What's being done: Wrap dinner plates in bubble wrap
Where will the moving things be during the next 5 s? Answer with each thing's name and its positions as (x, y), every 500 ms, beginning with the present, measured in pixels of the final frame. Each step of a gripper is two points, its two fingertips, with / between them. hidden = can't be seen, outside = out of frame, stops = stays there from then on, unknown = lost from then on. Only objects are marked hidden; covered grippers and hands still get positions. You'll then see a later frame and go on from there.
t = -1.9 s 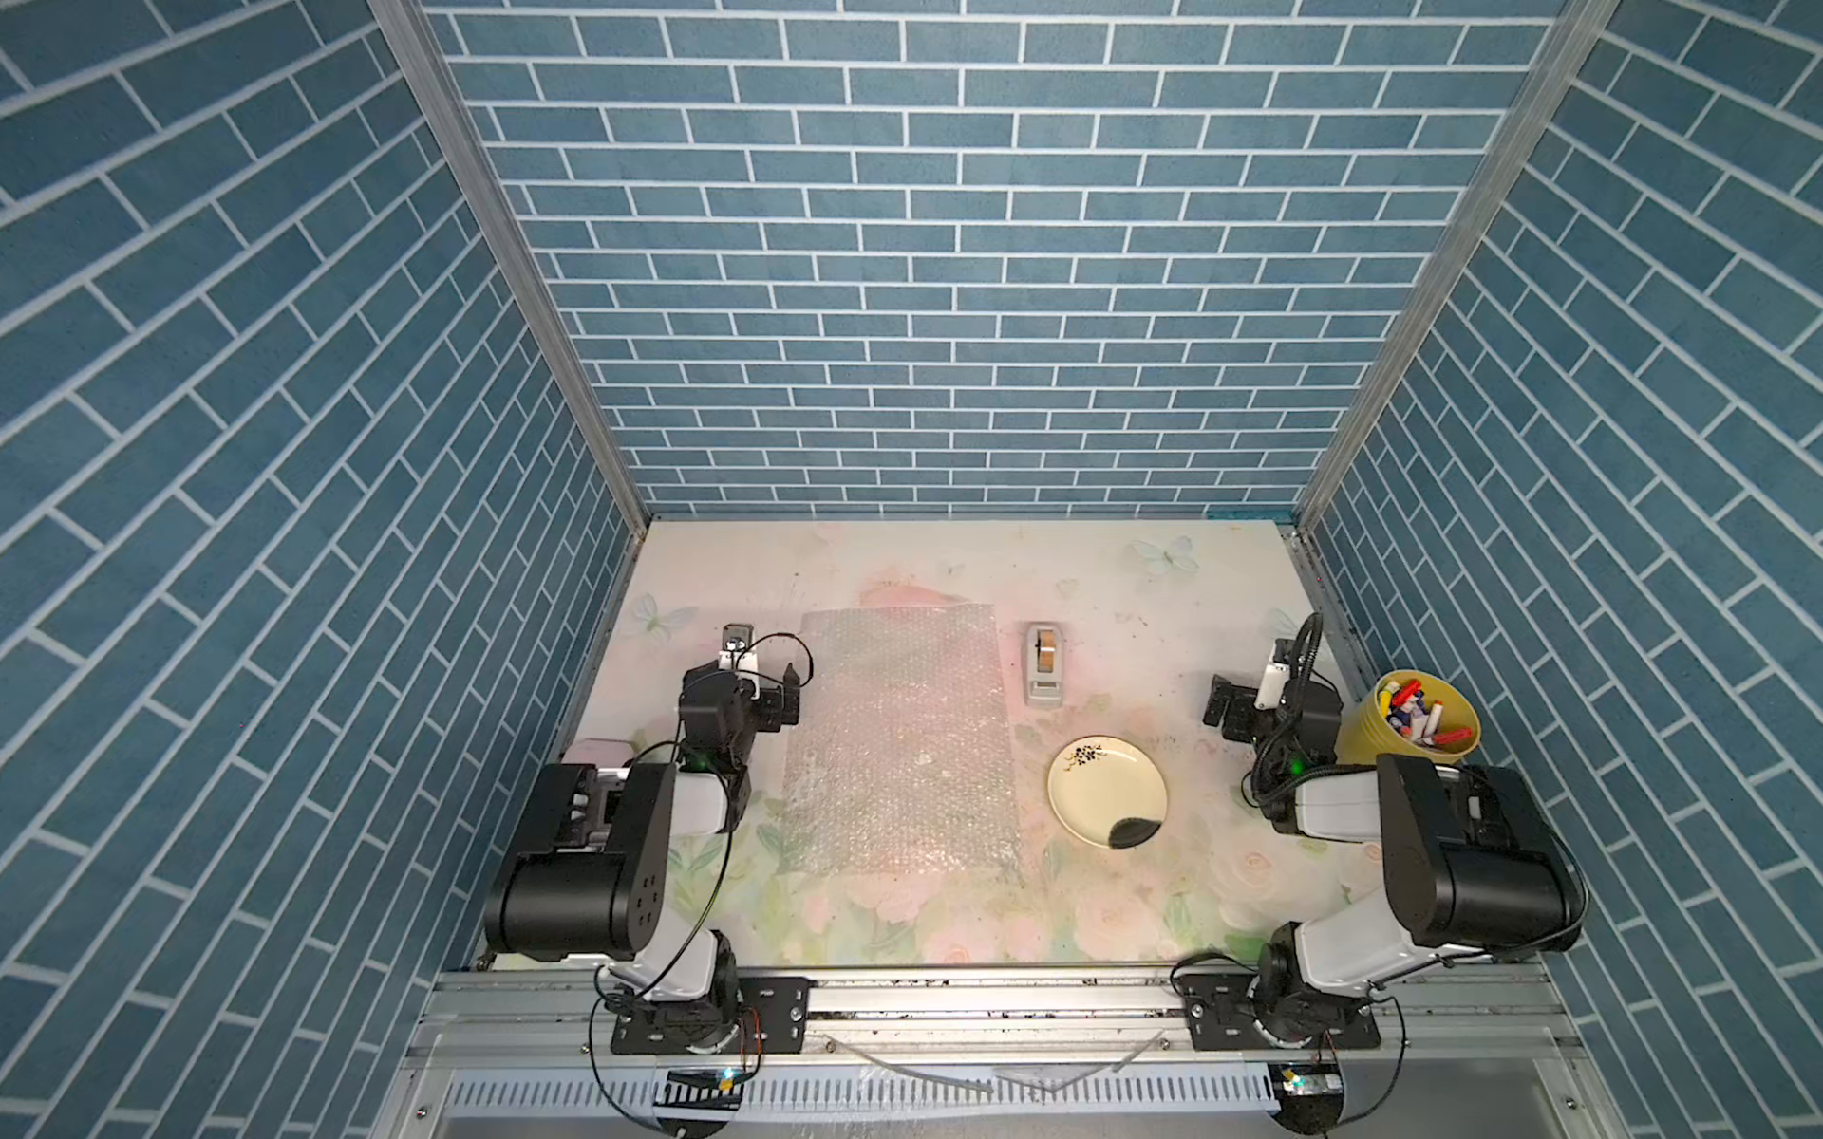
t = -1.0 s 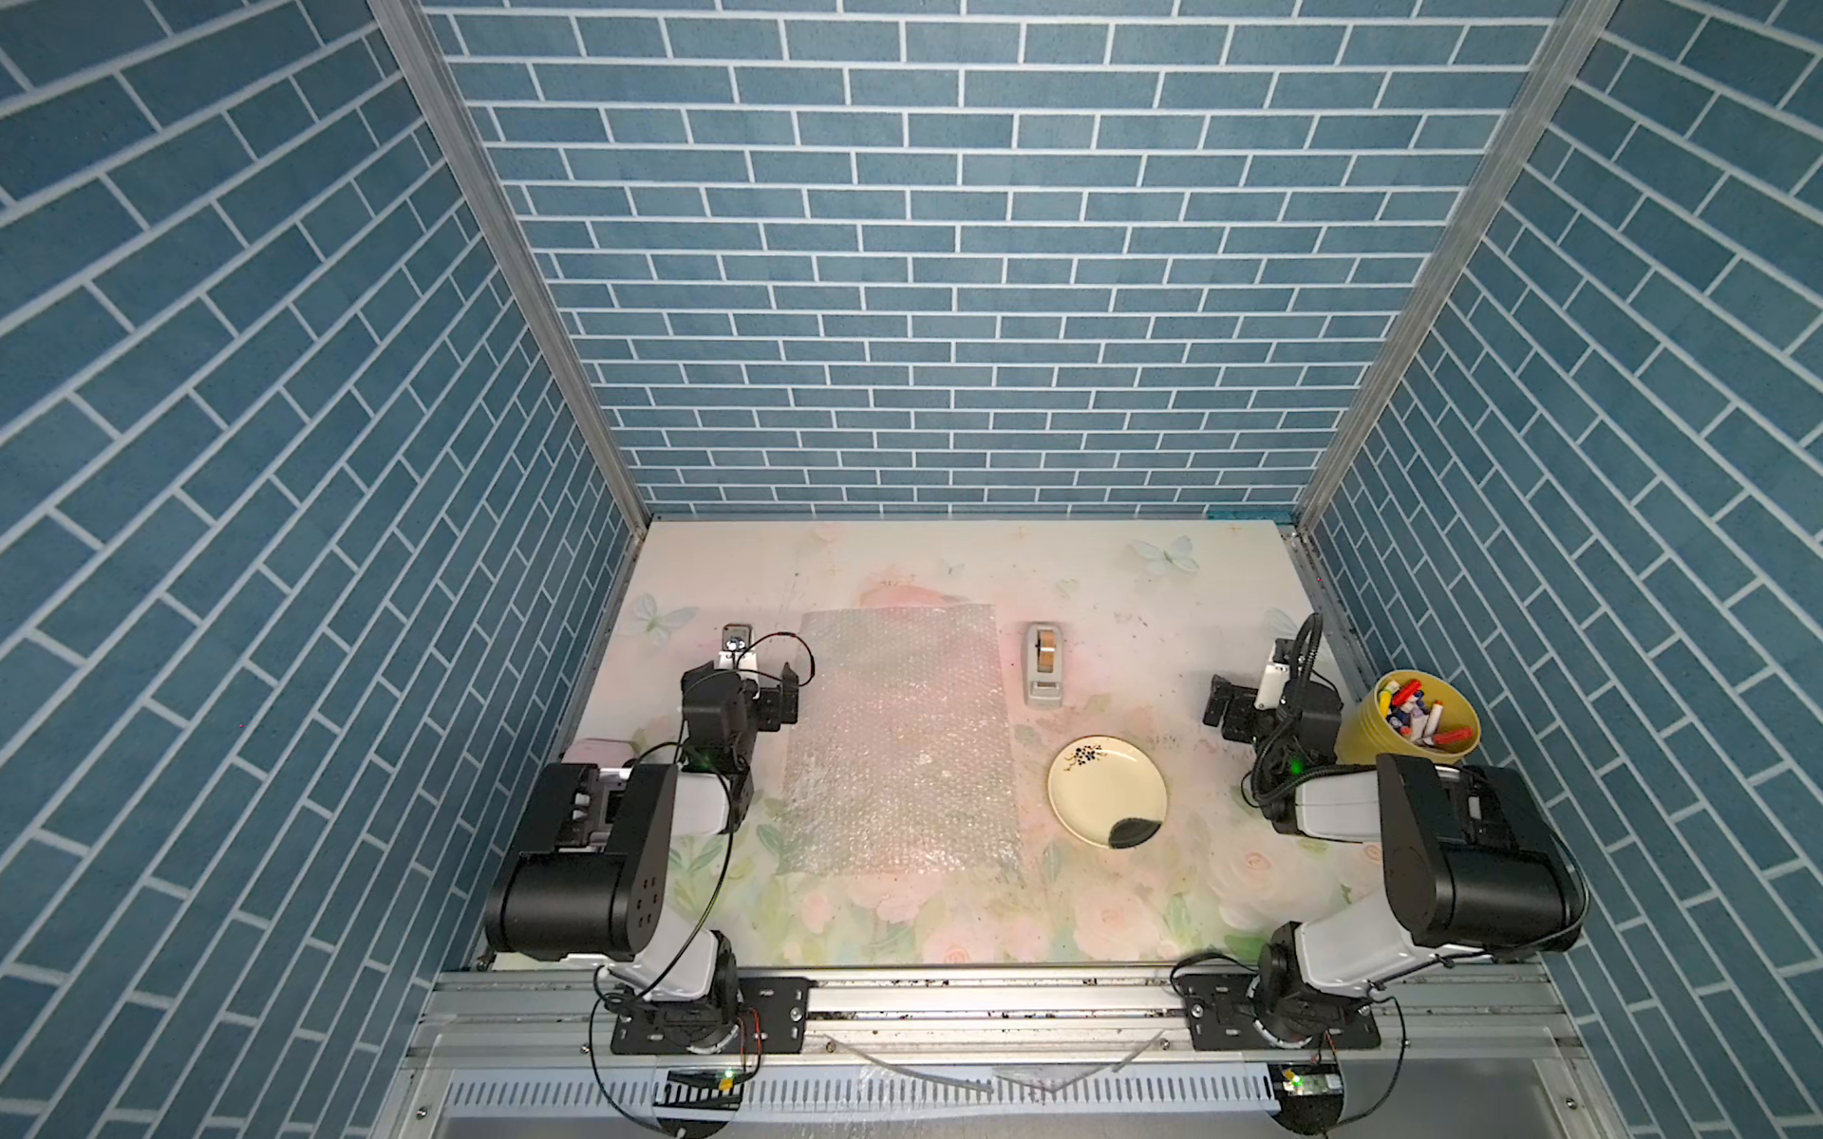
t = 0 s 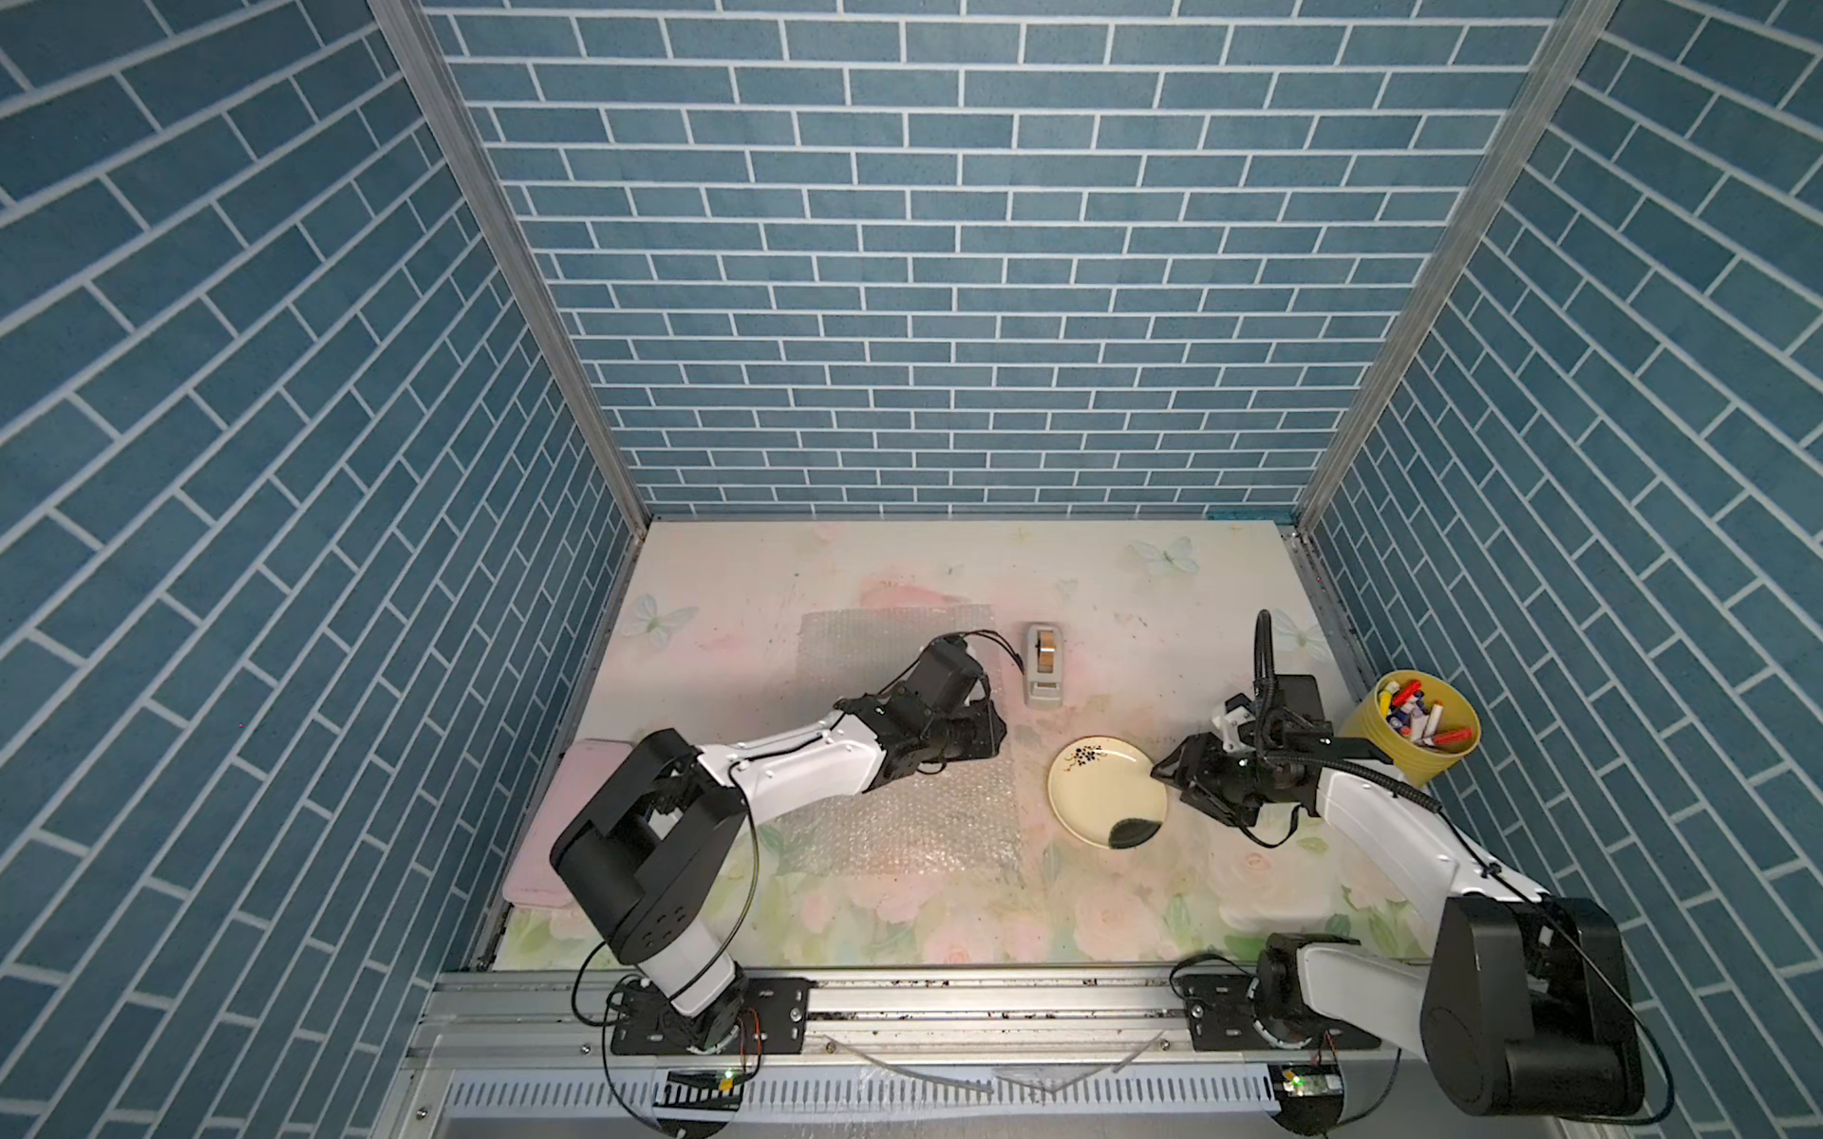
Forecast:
cream plate with dark pattern: (1105, 792) (1102, 789) (1025, 760) (947, 732) (900, 717) (900, 721) (900, 726) stops
robot's left gripper: (986, 729)/(1004, 726) (970, 741)/(982, 738) (888, 727)/(914, 715) (839, 699)/(848, 696) (865, 721)/(865, 721) (878, 730)/(878, 730) (886, 737)/(886, 737) (888, 739)/(888, 739) (889, 739)/(889, 739) (892, 737)/(892, 737) (904, 749)/(904, 749)
robot's right gripper: (1155, 773)/(1181, 796) (1148, 804)/(1154, 810) (1126, 776)/(1127, 777) (991, 699)/(991, 700) (947, 725)/(948, 725) (934, 725)/(963, 733) (979, 804)/(1013, 808) (974, 815)/(997, 821) (979, 825)/(996, 833) (985, 834)/(987, 835) (954, 750)/(954, 750)

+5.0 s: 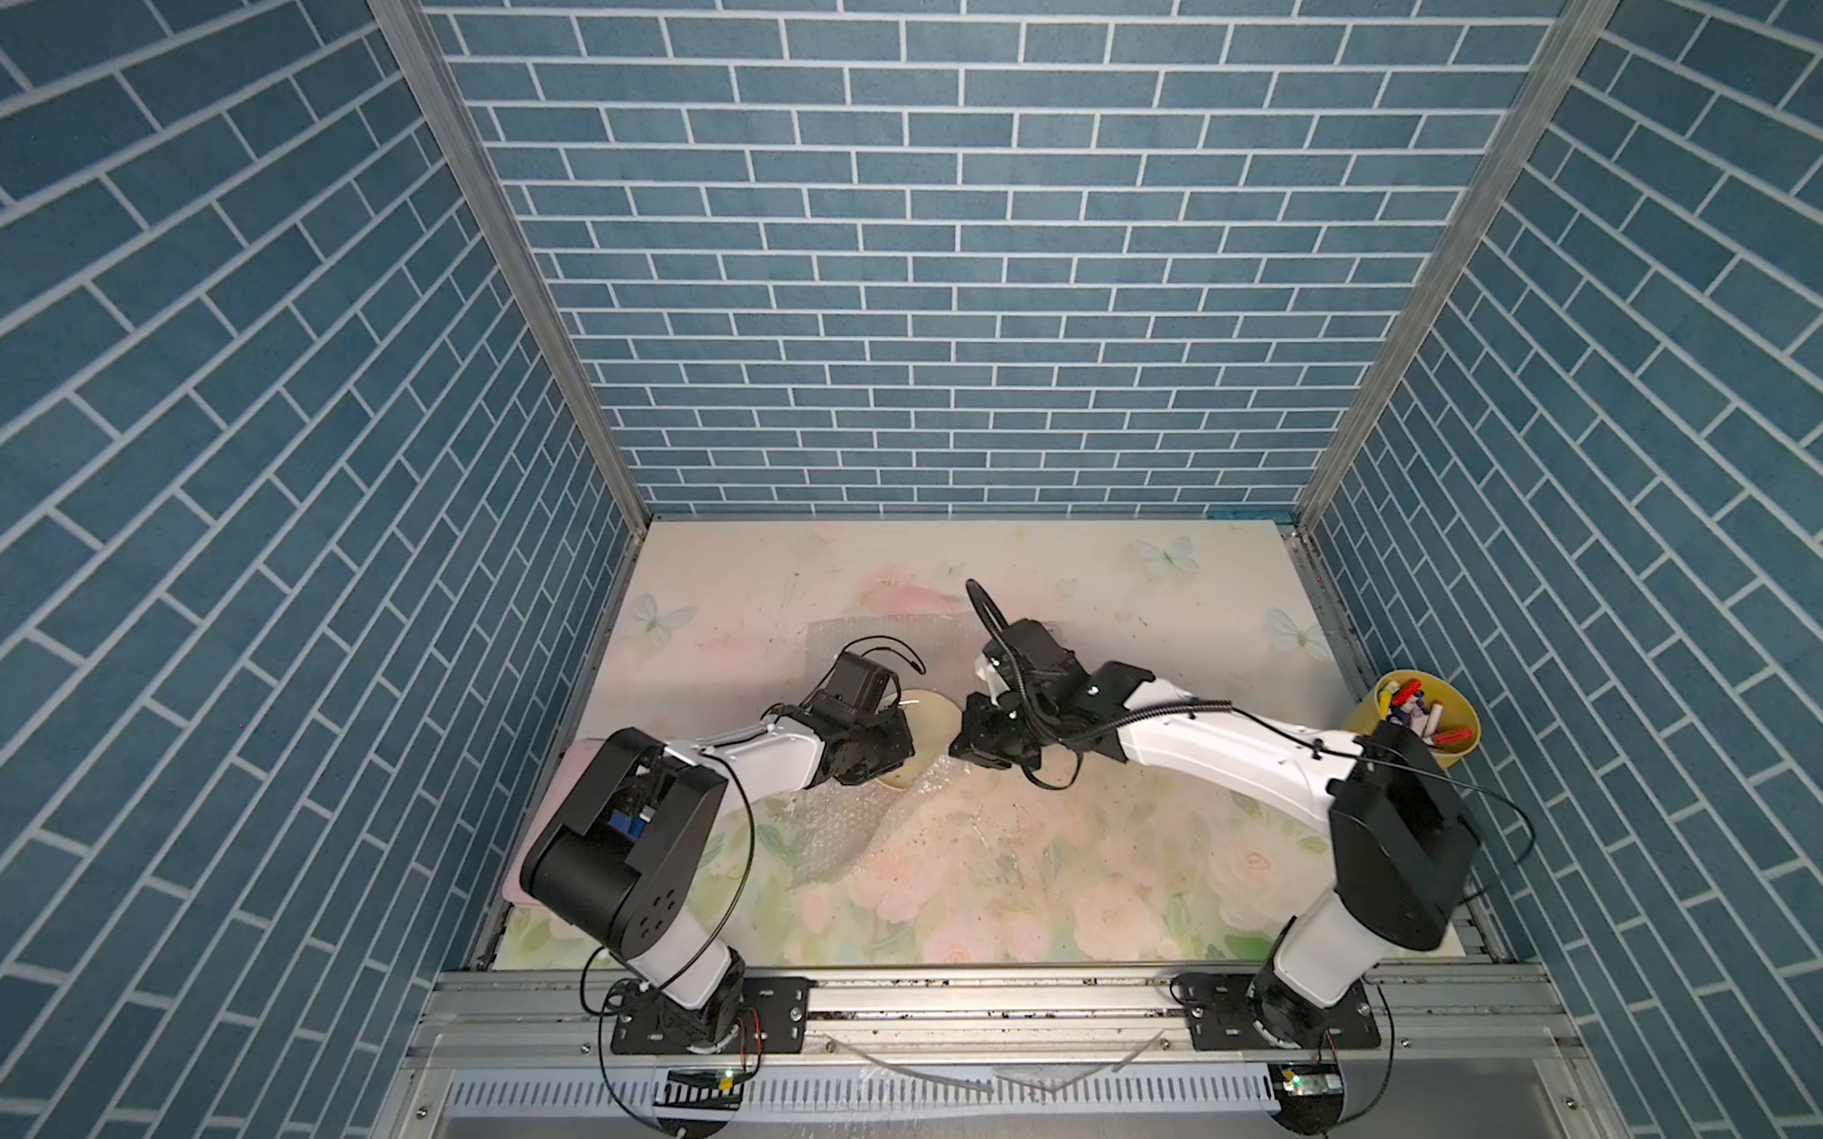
robot's left gripper: (904, 749)/(904, 749) (883, 727)/(888, 721) (898, 749)/(898, 749) (890, 731)/(890, 731) (884, 759)/(887, 756) (888, 755)/(897, 748) (885, 736)/(900, 724) (852, 622)/(876, 608) (845, 613)/(869, 608) (857, 607)/(859, 607) (839, 624)/(839, 624)
robot's right gripper: (954, 750)/(954, 750) (911, 705)/(911, 705) (883, 692)/(907, 701) (906, 682)/(921, 688) (923, 748)/(932, 750) (920, 740)/(933, 743) (909, 729)/(921, 732) (916, 721)/(922, 723) stops

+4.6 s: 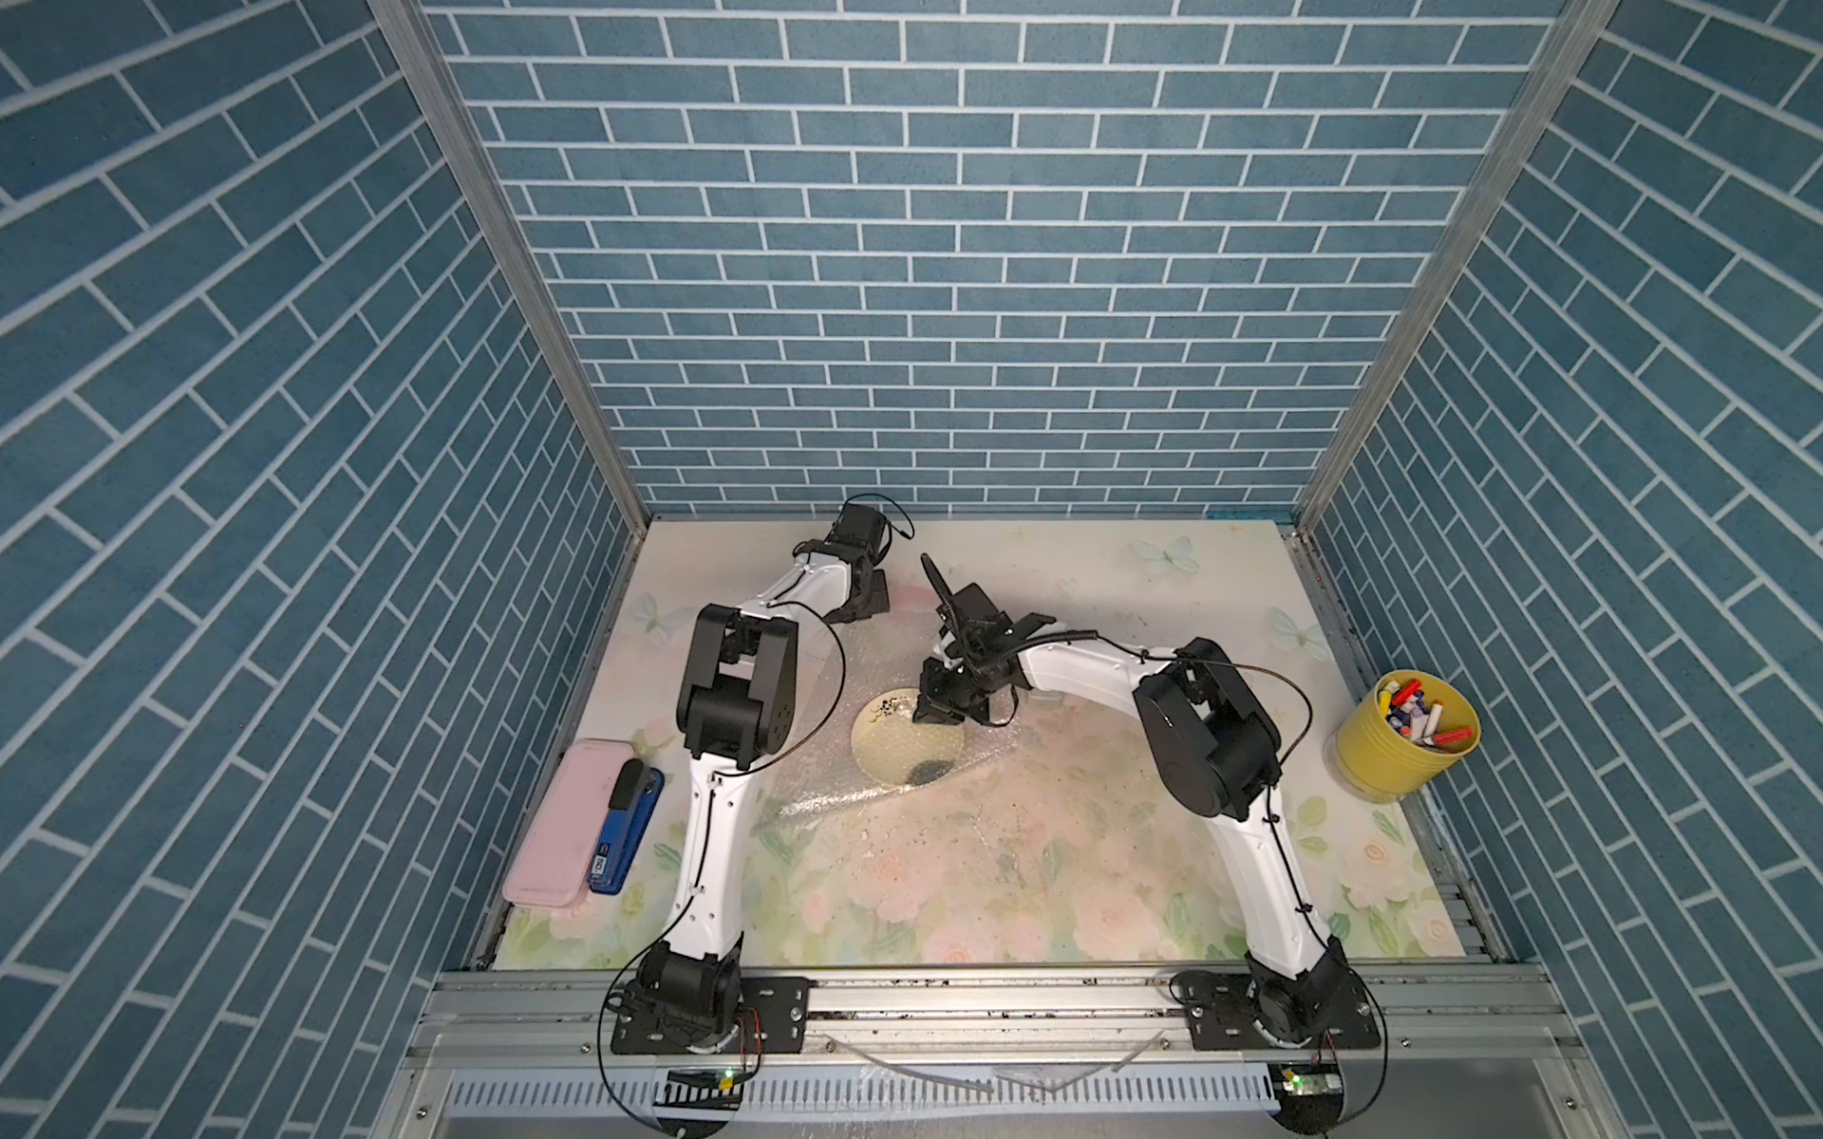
robot's left gripper: (857, 608)/(858, 607) (845, 613)/(845, 613) (897, 729)/(897, 729) (910, 737)/(910, 737) (911, 739)/(911, 739) (924, 743)/(924, 743) (924, 747)/(924, 747) (924, 747)/(924, 747) (898, 738)/(927, 716) (899, 729)/(906, 721) (904, 710)/(904, 710)
robot's right gripper: (914, 720)/(915, 720) (906, 716)/(907, 716) (900, 709)/(900, 709) (921, 700)/(931, 705) (959, 744)/(959, 744) (953, 742)/(953, 742) (946, 701)/(947, 701) (929, 707)/(930, 707) (934, 724)/(934, 724) stops

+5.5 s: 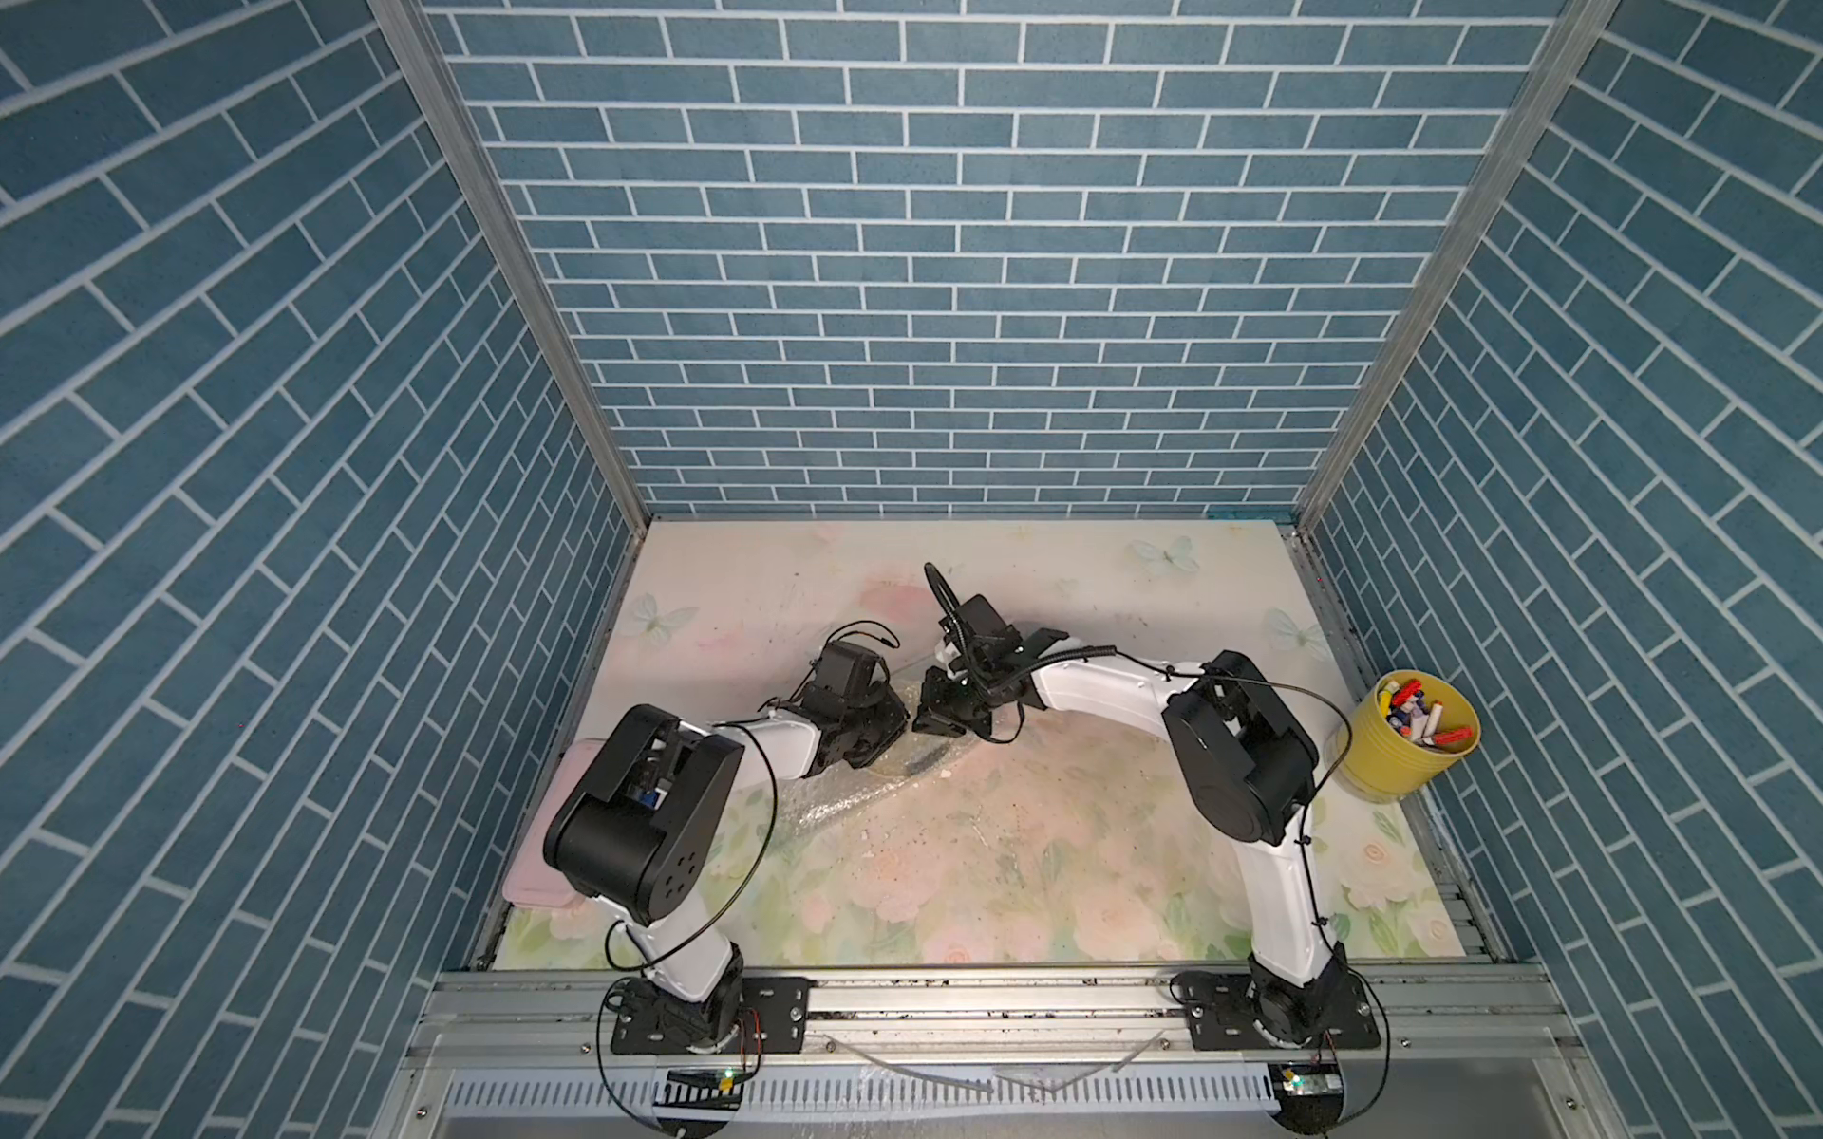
clear bubble wrap sheet: (892, 729) (892, 730) (894, 732) (897, 732) (897, 732) (897, 732) (897, 735) (889, 739) (878, 747) (865, 755) (863, 758)
robot's left gripper: (905, 722)/(905, 722) (902, 728)/(906, 725) (914, 742)/(914, 742) (915, 739)/(915, 739) (914, 739)/(914, 739) (914, 739)/(914, 739) (914, 738)/(914, 738) (902, 743)/(906, 738) (871, 729)/(872, 729) (868, 757)/(868, 757) (868, 733)/(875, 721)
robot's right gripper: (916, 726)/(916, 726) (930, 754)/(930, 754) (926, 759)/(926, 760) (987, 635)/(1006, 644) (989, 631)/(1010, 640) (998, 623)/(998, 623) (945, 654)/(945, 654) (905, 720)/(905, 720) (905, 721)/(905, 721) (874, 764)/(874, 764) (875, 773)/(875, 773)

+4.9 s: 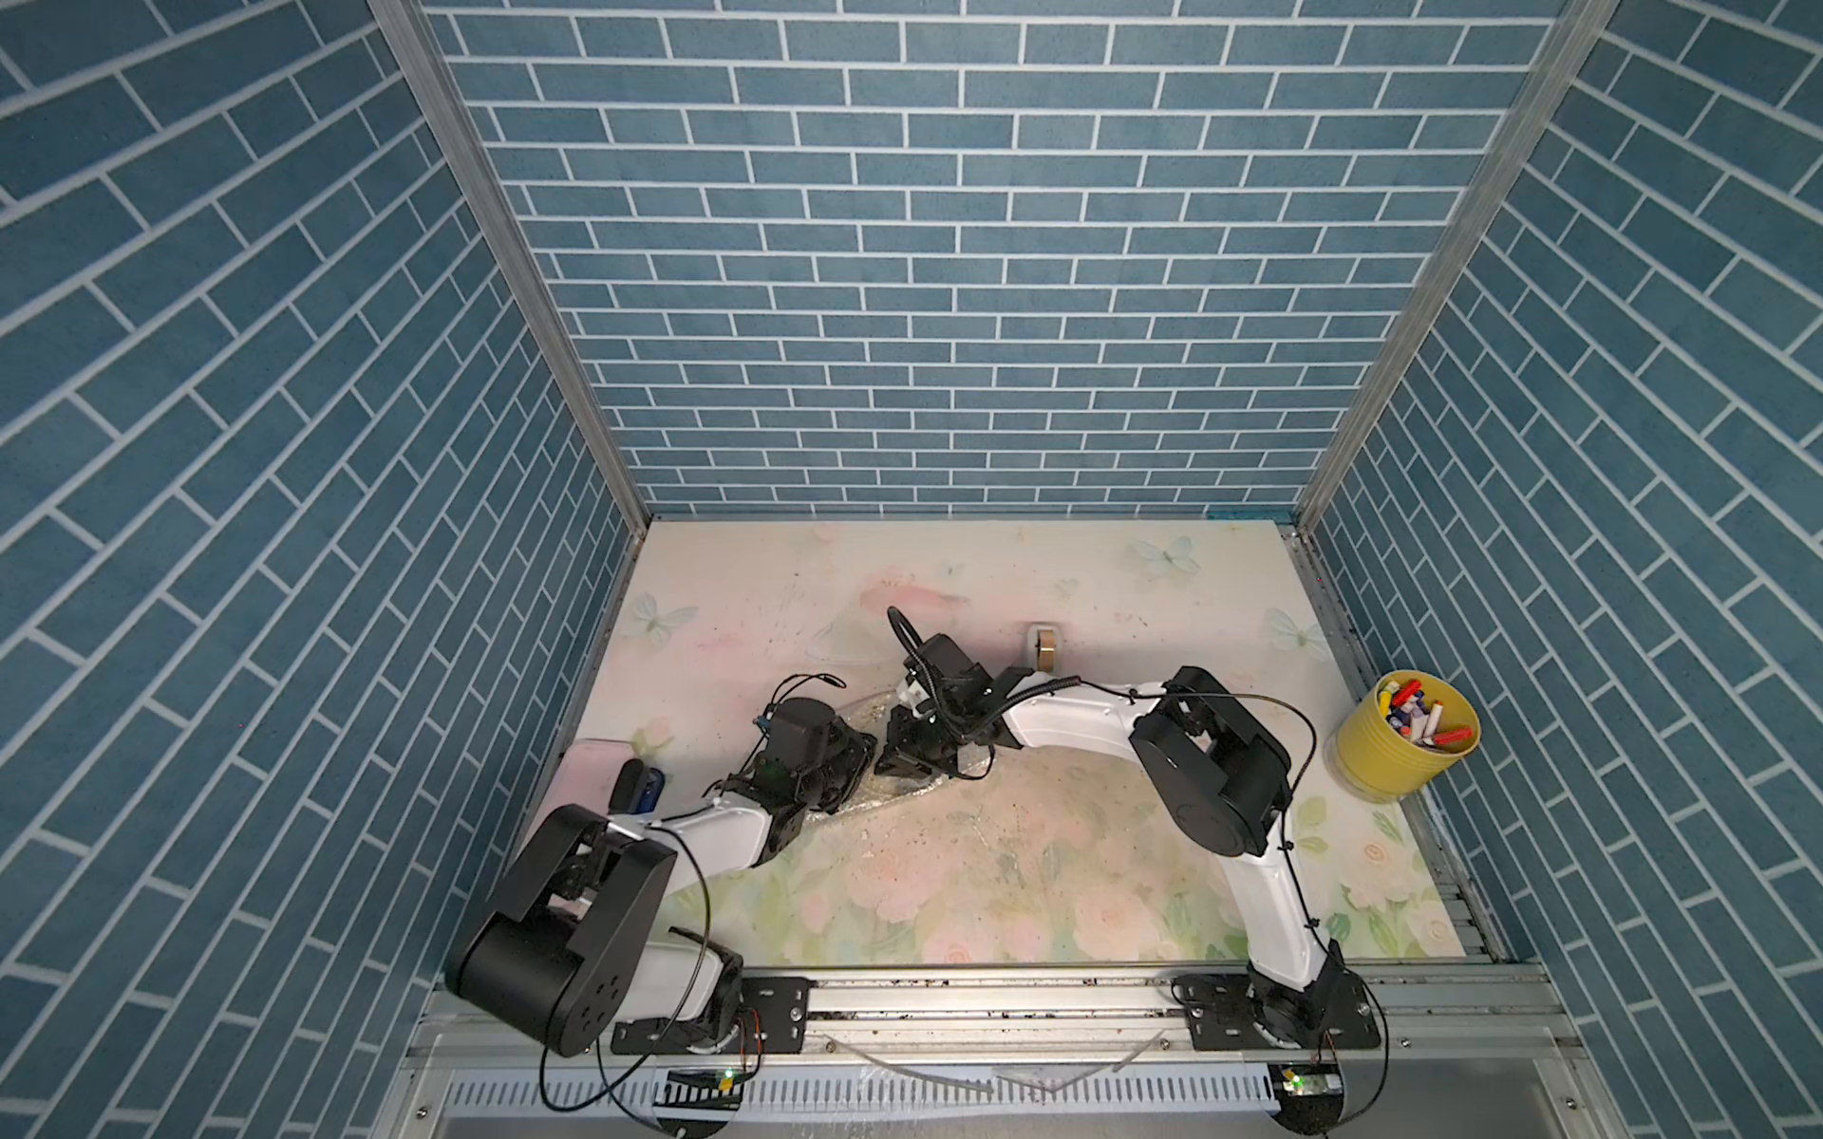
cream plate with dark pattern: (880, 749) (880, 749) (890, 752) (903, 756) (916, 757) (917, 755) (903, 765) stops
clear bubble wrap sheet: (863, 757) (863, 760) (871, 768) (883, 778) (893, 780) (894, 778) (878, 790) stops
robot's left gripper: (868, 750)/(875, 738) (877, 735)/(879, 733) (890, 737)/(890, 737) (888, 747)/(888, 747) (888, 748)/(888, 748) (888, 748)/(888, 748) (872, 757)/(872, 757) (854, 732)/(865, 714) (903, 735)/(906, 731) (886, 781)/(886, 781) (887, 781)/(889, 781)
robot's right gripper: (875, 772)/(875, 772) (875, 773)/(875, 773) (899, 762)/(930, 771) (939, 789)/(966, 796) (964, 737)/(998, 746) (954, 715)/(961, 718) (920, 761)/(920, 761) (923, 780)/(923, 780) (922, 780)/(922, 780) (923, 768)/(942, 774) (940, 794)/(962, 801)

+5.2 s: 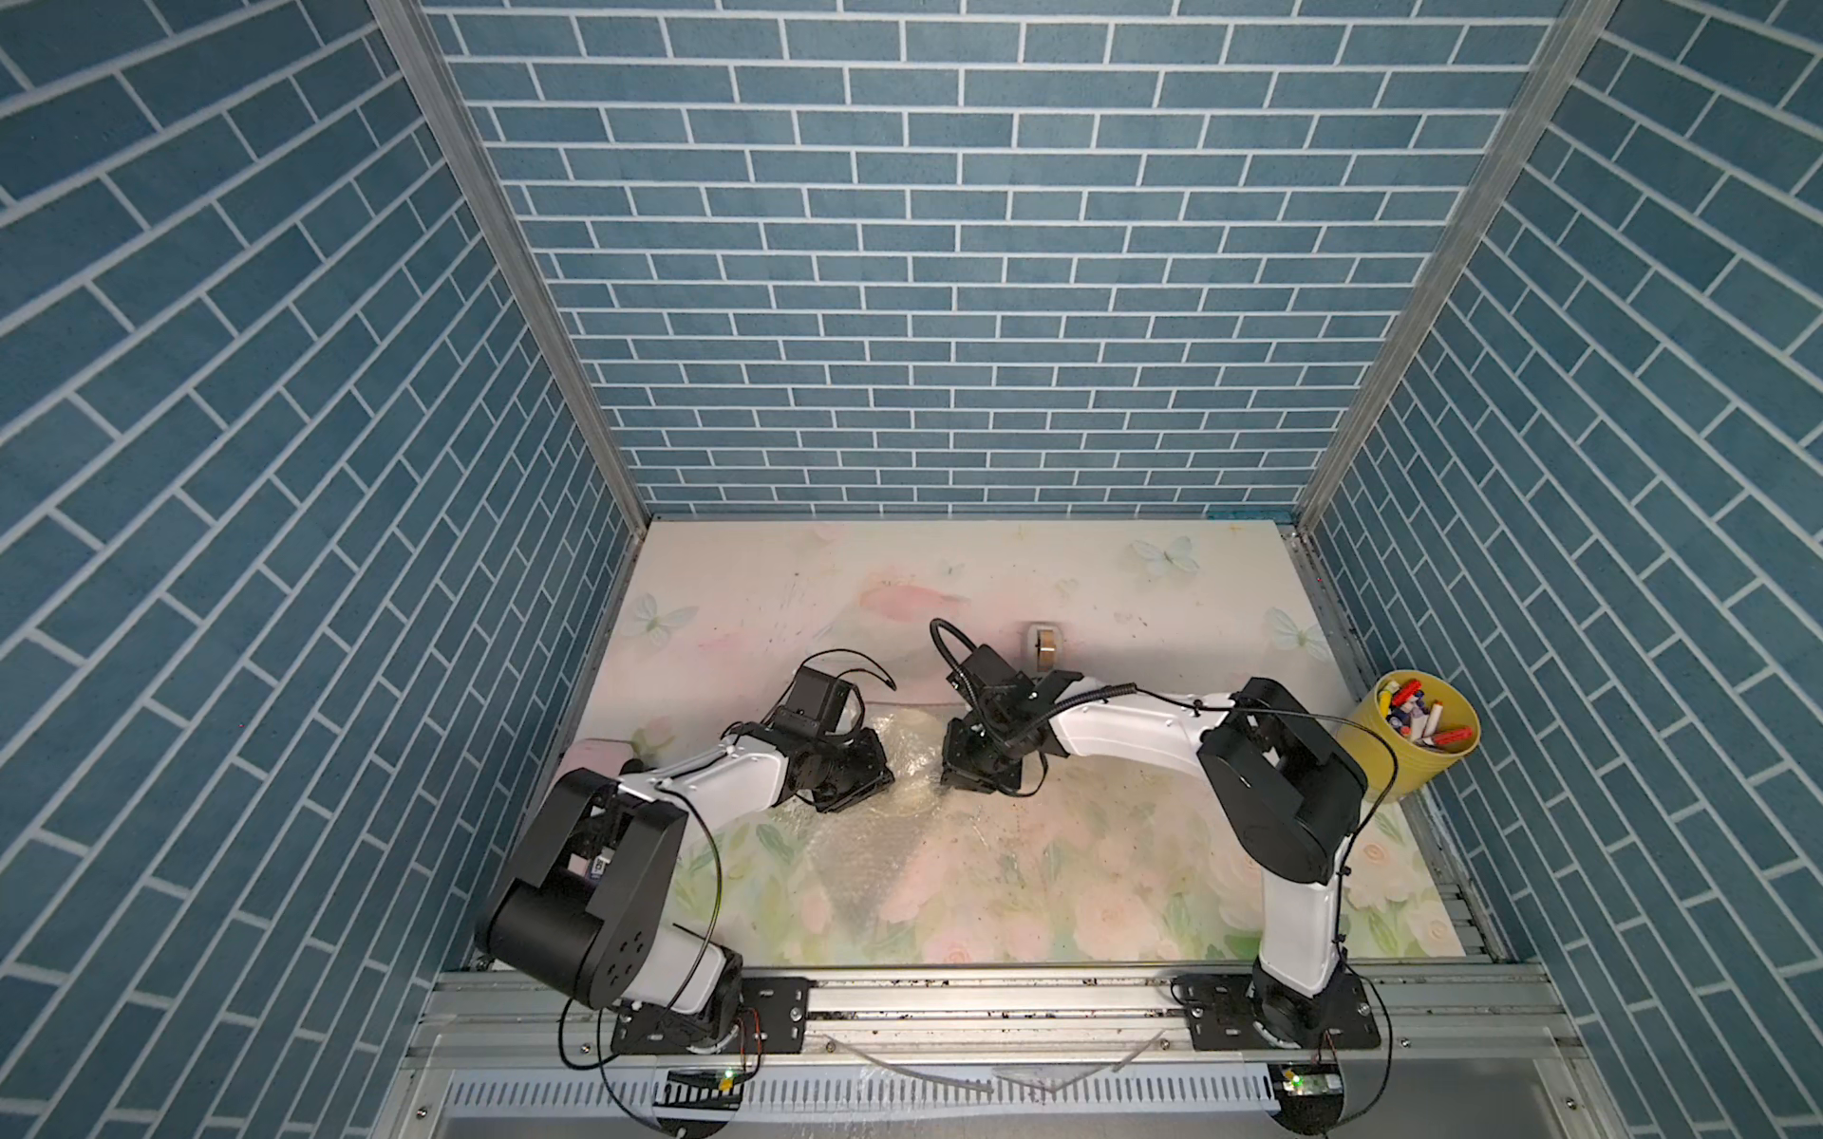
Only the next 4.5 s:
cream plate with dark pattern: (906, 763) (910, 745) (914, 743) (913, 740) (909, 732) (907, 728) stops
clear bubble wrap sheet: (892, 794) (911, 779) (917, 775) (910, 755) (894, 732) (893, 728) stops
robot's left gripper: (890, 780)/(894, 778) (910, 767)/(913, 764) (913, 764)/(916, 761) (913, 763)/(917, 761) (917, 754)/(920, 750) (893, 738)/(909, 723) (930, 744)/(930, 744) (914, 736)/(914, 736) (906, 728)/(906, 728) (897, 727)/(897, 727)
robot's right gripper: (944, 778)/(953, 782) (956, 761)/(994, 772) (967, 862)/(992, 867) (942, 772)/(942, 772) (919, 695)/(919, 696) (896, 704)/(902, 706) (891, 696)/(902, 701) (888, 688)/(907, 699) (926, 652)/(960, 664) (929, 693)/(946, 698)

